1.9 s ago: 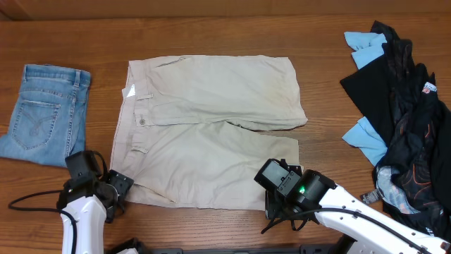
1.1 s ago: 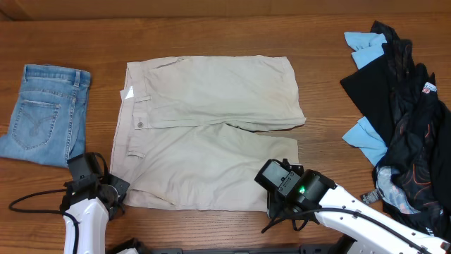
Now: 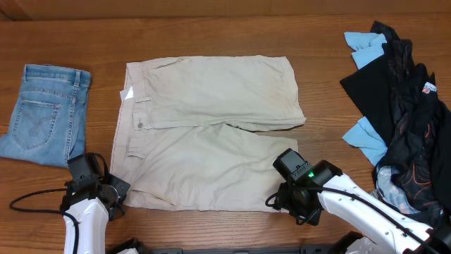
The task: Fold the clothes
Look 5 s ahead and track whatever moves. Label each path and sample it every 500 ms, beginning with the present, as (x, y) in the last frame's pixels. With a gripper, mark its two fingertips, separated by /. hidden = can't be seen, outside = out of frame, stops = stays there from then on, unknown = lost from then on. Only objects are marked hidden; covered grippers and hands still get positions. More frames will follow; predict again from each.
beige shorts: (206, 133) (206, 133) (206, 133) (207, 134) (208, 134) (208, 129) (209, 129) (214, 124) (207, 118) stops
robot's left gripper: (117, 197)/(117, 197) (117, 197)/(117, 197) (117, 197)/(117, 197) (117, 198)/(117, 197) (115, 196)/(115, 196) (109, 181)/(109, 181) (103, 186)/(103, 186) (92, 160)/(92, 159) (92, 125)/(92, 125) (100, 113)/(100, 112) (105, 108)/(105, 108)
robot's right gripper: (280, 208)/(302, 217) (274, 212)/(297, 221) (275, 207)/(298, 218) (279, 212)/(290, 217) (292, 208)/(294, 209) (306, 191)/(308, 192) (322, 174)/(324, 175) (308, 123)/(311, 124) (287, 79)/(289, 79) (277, 69)/(279, 69) (276, 65)/(277, 65)

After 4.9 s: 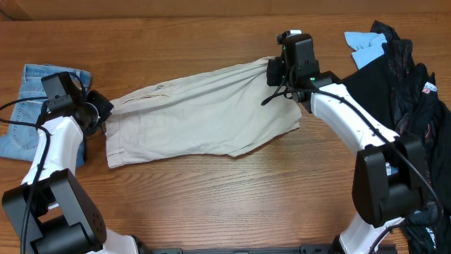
beige shorts: (207, 115) (206, 115) (205, 114) (205, 114) (205, 114) (206, 115) (203, 118) (187, 126) (177, 123) (179, 115) (192, 115)
robot's left gripper: (105, 109)/(106, 109) (88, 122)/(108, 98) (94, 142)/(115, 116) (95, 143)/(117, 119) (104, 140)/(124, 122) (121, 128)/(124, 125) (120, 141)/(121, 140) (104, 123)/(105, 123) (107, 109)/(108, 109) (125, 91)/(126, 90) (159, 83)/(160, 82)
robot's right gripper: (276, 65)/(277, 65) (276, 62)/(295, 62) (281, 83)/(303, 83) (278, 100)/(300, 100) (278, 101)/(300, 102) (278, 102)/(300, 102) (283, 102)/(305, 103) (247, 92)/(262, 90) (195, 137)/(208, 132) (188, 148)/(199, 145) (177, 153)/(187, 148)

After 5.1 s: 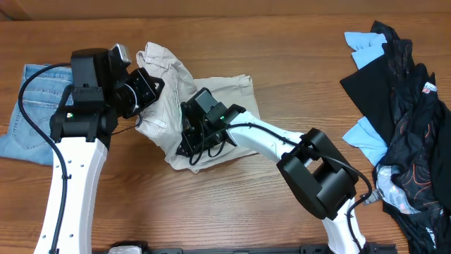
beige shorts: (195, 115) (199, 112) (202, 111) (200, 110) (194, 109) (198, 115) (203, 119) (205, 121) (205, 120) (205, 120) (205, 129)
robot's left gripper: (160, 83)/(161, 83) (155, 84)/(156, 83) (152, 83)/(153, 82) (153, 78)/(154, 78) (159, 68)/(159, 68) (192, 84)/(193, 84) (202, 98)/(204, 97) (211, 91)/(229, 86) (178, 100)/(196, 95) (163, 108)/(180, 104) (158, 150)/(174, 146)
robot's right gripper: (177, 152)/(187, 148) (216, 124)/(232, 122) (253, 111)/(269, 111) (250, 122)/(265, 122) (219, 142)/(235, 140) (217, 148)/(233, 145) (245, 144)/(263, 143) (256, 142)/(276, 141) (265, 116)/(287, 115) (237, 133)/(255, 128) (240, 158)/(257, 152)

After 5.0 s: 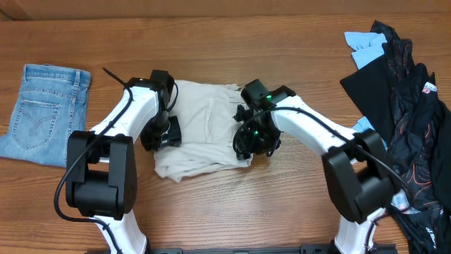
beige shorts: (205, 129) (213, 131) (219, 131) (217, 131) (218, 133) (220, 135) (225, 136) (228, 138) (228, 138) (228, 141) (225, 149)
robot's left gripper: (158, 150)/(174, 146) (175, 167)/(187, 164) (182, 153)/(197, 150) (158, 97)/(179, 92) (155, 133)/(173, 128) (159, 158)/(170, 156) (151, 142)/(177, 135) (163, 122)/(191, 112) (181, 125)/(201, 116) (194, 134)/(194, 134) (180, 148)/(180, 148)
robot's right gripper: (240, 158)/(257, 152) (254, 134)/(272, 130) (275, 115)/(297, 112) (229, 119)/(246, 116) (220, 159)/(238, 155) (247, 157)/(266, 152) (252, 154)/(272, 148) (256, 158)/(279, 150) (255, 142)/(281, 132) (255, 141)/(281, 132) (249, 137)/(274, 128)

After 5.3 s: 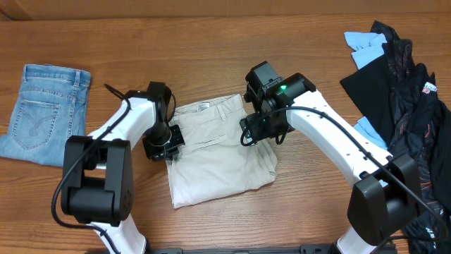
beige shorts: (219, 151) (218, 152) (221, 150) (223, 149) (224, 149) (224, 149) (228, 150) (197, 139) (141, 120) (84, 102) (54, 80)
robot's left gripper: (174, 159)/(175, 158) (165, 162)/(172, 159) (155, 156)/(181, 146) (159, 148)/(184, 137) (169, 133)/(194, 125) (166, 136)/(191, 126) (185, 135)/(205, 130) (191, 131)/(194, 130) (111, 96)/(114, 95) (50, 86)/(53, 85) (13, 70)/(17, 69)
robot's right gripper: (248, 140)/(273, 130) (248, 140)/(273, 130) (248, 140)/(273, 130) (249, 142)/(274, 133) (249, 142)/(274, 133) (250, 143)/(274, 134) (250, 143)/(275, 134) (252, 142)/(277, 133) (284, 122)/(312, 119) stops

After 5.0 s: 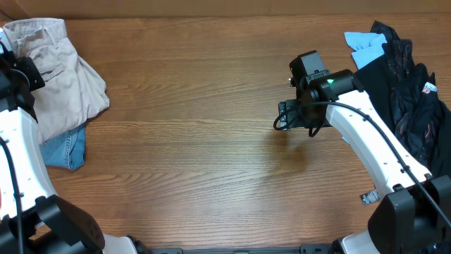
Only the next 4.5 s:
beige shorts: (54, 80) (54, 84) (48, 92) stops
robot's left gripper: (13, 70)/(17, 69) (4, 73)/(10, 72) outside/(13, 68) (67, 66)/(106, 62) (145, 95)/(177, 95) (135, 93)/(173, 99) (134, 127)/(175, 135) (125, 132)/(167, 138) (131, 130)/(171, 138) (138, 134)/(176, 141)
robot's right gripper: (285, 122)/(314, 120) (285, 122)/(314, 120) (285, 122)/(314, 120) (272, 108)/(306, 106) (265, 98)/(298, 95) (281, 92)/(318, 92) (309, 129)/(348, 128) (318, 145)/(358, 147) (318, 147)/(358, 148) (325, 148)/(365, 151)

